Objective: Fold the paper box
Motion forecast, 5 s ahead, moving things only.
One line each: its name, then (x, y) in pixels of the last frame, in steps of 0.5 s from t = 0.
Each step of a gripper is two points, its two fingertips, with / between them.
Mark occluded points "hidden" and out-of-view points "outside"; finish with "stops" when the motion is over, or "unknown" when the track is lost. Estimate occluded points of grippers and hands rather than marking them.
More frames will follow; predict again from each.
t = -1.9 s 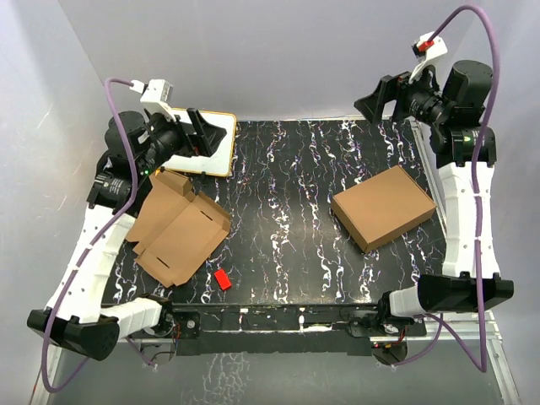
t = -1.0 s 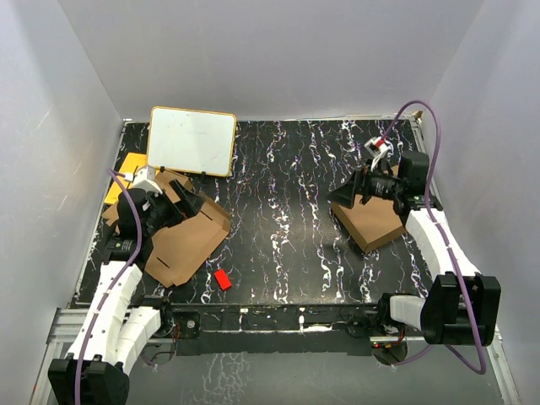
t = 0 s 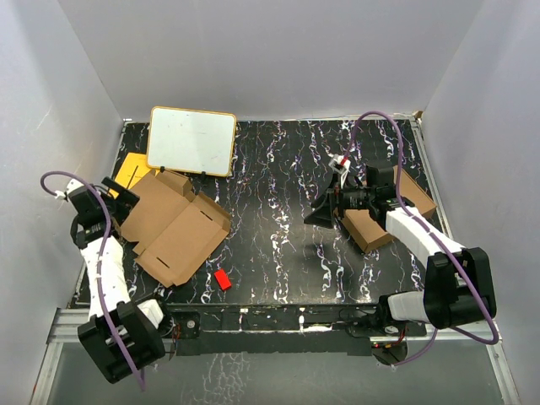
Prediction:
unfolded brown cardboard box: (170, 227) (170, 227) (172, 224) (175, 215) (213, 201) (246, 202) (256, 201) (260, 203) (264, 198) stops
robot's left gripper: (116, 219)/(134, 194) (111, 238)/(127, 211) (128, 222)/(132, 213) (131, 200)/(132, 199) (178, 174)/(179, 173) (215, 175)/(215, 174) (223, 175)/(224, 174) (228, 177)/(229, 177) (229, 183)/(232, 182) (230, 192)/(237, 192) (235, 188)/(240, 189)
robot's right gripper: (304, 219)/(311, 204) (300, 221)/(307, 205) (298, 223)/(306, 207) (297, 224)/(305, 208) (297, 227)/(302, 212) (296, 221)/(307, 207) (298, 215)/(310, 206) (303, 209)/(307, 206) (310, 205)/(311, 204) stops

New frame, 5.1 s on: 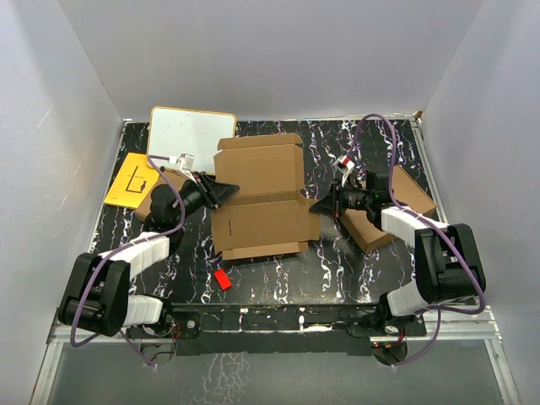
unfolded brown cardboard box: (263, 197) (270, 191) (273, 186) (274, 186) (275, 186) (275, 187) (283, 183) (290, 177) (292, 174) (289, 178) (288, 184)
robot's left gripper: (236, 185)/(239, 186) (245, 179)/(245, 179) (254, 179)/(254, 180) (254, 177)/(254, 178) (254, 177)/(254, 178) (254, 177)/(254, 178) (245, 163)/(250, 172) (202, 184)/(223, 185) (216, 214)/(229, 209) (207, 178)/(223, 180) (221, 177)/(231, 180)
robot's right gripper: (310, 208)/(310, 207) (311, 206)/(316, 194) (326, 180)/(334, 161) (318, 165)/(323, 147) (307, 168)/(312, 153) (308, 169)/(309, 164) (311, 169)/(311, 168) (328, 165)/(329, 164) (329, 162)/(330, 161) (328, 167)/(328, 167) (327, 171)/(327, 170)

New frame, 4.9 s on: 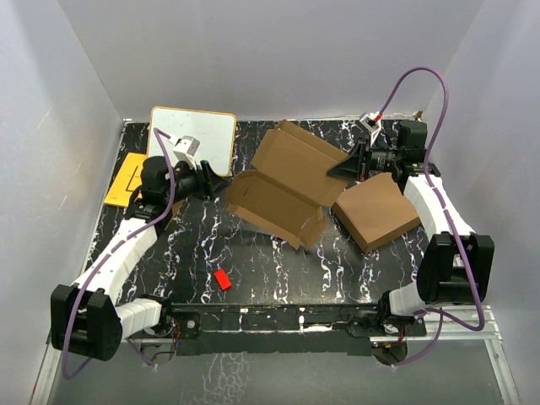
robot's left gripper: (220, 179)/(230, 182) (228, 180)/(238, 183) (232, 187)/(235, 188) (222, 192)/(232, 193) (212, 154)/(217, 156) (221, 154)/(224, 162) (234, 175)/(235, 186) (244, 183)/(243, 194) (245, 174)/(245, 186) (248, 178)/(247, 186) (248, 182)/(248, 184)

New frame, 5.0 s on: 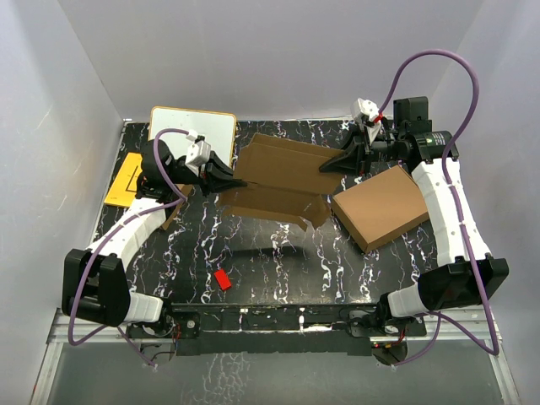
unfolded brown cardboard box: (283, 180) (285, 181) (286, 147) (285, 111) (287, 109) (290, 108) (292, 108) stops
robot's left gripper: (248, 182)/(248, 184) (218, 158)/(226, 170) (184, 186)/(194, 181) (182, 157)/(178, 151) (202, 148)/(196, 144) (212, 146)/(205, 143) (216, 148)/(208, 144) (216, 147)/(206, 143) (222, 150)/(213, 146) (232, 152)/(225, 148) (233, 146)/(228, 143)
robot's right gripper: (318, 168)/(318, 165) (320, 167)/(321, 165) (325, 131)/(325, 129) (344, 93)/(344, 91) (348, 95)/(348, 93) stops

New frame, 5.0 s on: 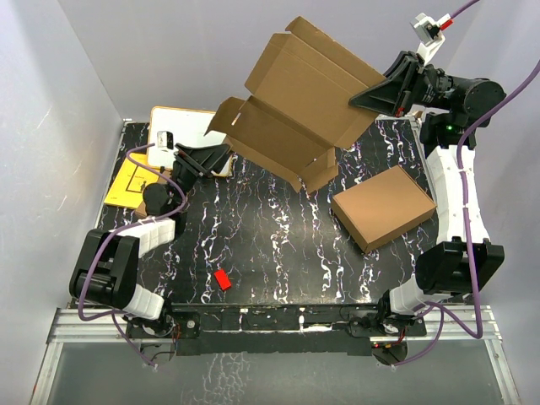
unfolded brown cardboard box: (295, 105) (295, 105) (295, 105) (295, 106) (295, 110) (293, 124) (296, 140) (298, 162) (298, 181) (297, 189) (296, 192)
robot's left gripper: (233, 146)/(228, 144) (231, 142)/(228, 141) (230, 138)/(228, 137) (229, 138)/(229, 137) (230, 142)/(229, 141) (202, 176)/(203, 175) (190, 162)/(202, 168) (200, 171)/(213, 175) (222, 185)/(236, 192) (219, 190)/(234, 195) (217, 194)/(232, 199)
robot's right gripper: (350, 98)/(350, 96) (350, 99)/(349, 98) (350, 99)/(349, 98) (350, 99)/(350, 97) (350, 100)/(350, 99) (347, 112)/(346, 111) (342, 129)/(342, 128) (337, 154)/(338, 153) (330, 172)/(330, 171) (328, 181)/(328, 180) (326, 191)/(327, 189)

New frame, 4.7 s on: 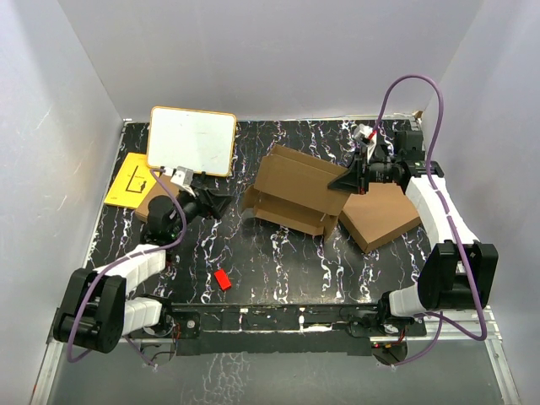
unfolded brown cardboard box: (296, 192) (296, 193) (295, 194) (294, 191) (287, 188) (280, 185) (280, 174) (283, 167) (282, 171) stops
robot's left gripper: (219, 191)/(234, 196) (215, 194)/(231, 198) (221, 189)/(234, 191) (219, 194)/(234, 200) (220, 174)/(231, 178) (263, 190)/(270, 181) (269, 184)/(273, 179) (272, 177)/(272, 176) (280, 190)/(283, 184) (293, 195)/(294, 194) (271, 200)/(285, 198)
robot's right gripper: (328, 184)/(328, 183) (326, 191)/(326, 190) (325, 193)/(325, 192) (324, 189)/(324, 188) (324, 168)/(325, 168) (310, 169)/(310, 169) (306, 173)/(307, 172) stops

